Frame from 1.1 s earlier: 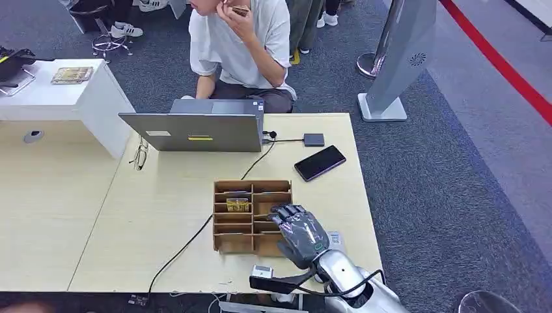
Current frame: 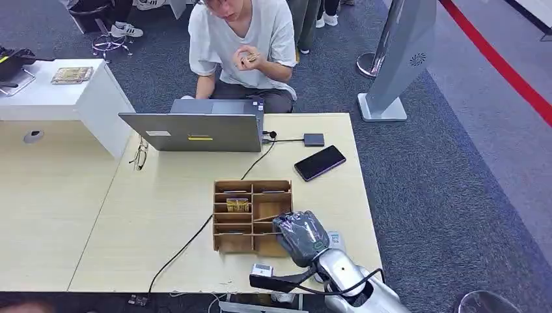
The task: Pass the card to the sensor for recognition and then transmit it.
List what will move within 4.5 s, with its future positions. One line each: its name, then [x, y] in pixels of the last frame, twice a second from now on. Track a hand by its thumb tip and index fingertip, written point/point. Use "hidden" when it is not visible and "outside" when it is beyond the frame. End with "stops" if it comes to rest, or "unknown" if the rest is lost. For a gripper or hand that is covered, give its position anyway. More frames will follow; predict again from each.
yellow picture card: [270, 236] [275, 235] [277, 233] [278, 228] [280, 222] [280, 219] [279, 218] [278, 216] [278, 214] [280, 209]
pale patterned card: [249, 59] [247, 63] hidden hidden hidden [233, 90] [256, 104] [279, 118] [282, 133] [277, 152]
robot hand: [279, 237]/[274, 224] [279, 237]/[274, 225] [280, 235]/[276, 225] [281, 232]/[277, 224] [283, 227]/[278, 220] [284, 225]/[279, 218] [286, 228]/[279, 221] [288, 230]/[280, 223] [290, 230]/[281, 223] [291, 224]/[282, 216]
person's hand: [241, 49]/[235, 57] [239, 55]/[235, 63] [230, 76]/[227, 84] [224, 89]/[221, 96] [223, 86]/[219, 94] [228, 85]/[222, 94] [259, 110]/[242, 114] [290, 134]/[263, 134] [294, 154]/[265, 155] [288, 176]/[260, 177]

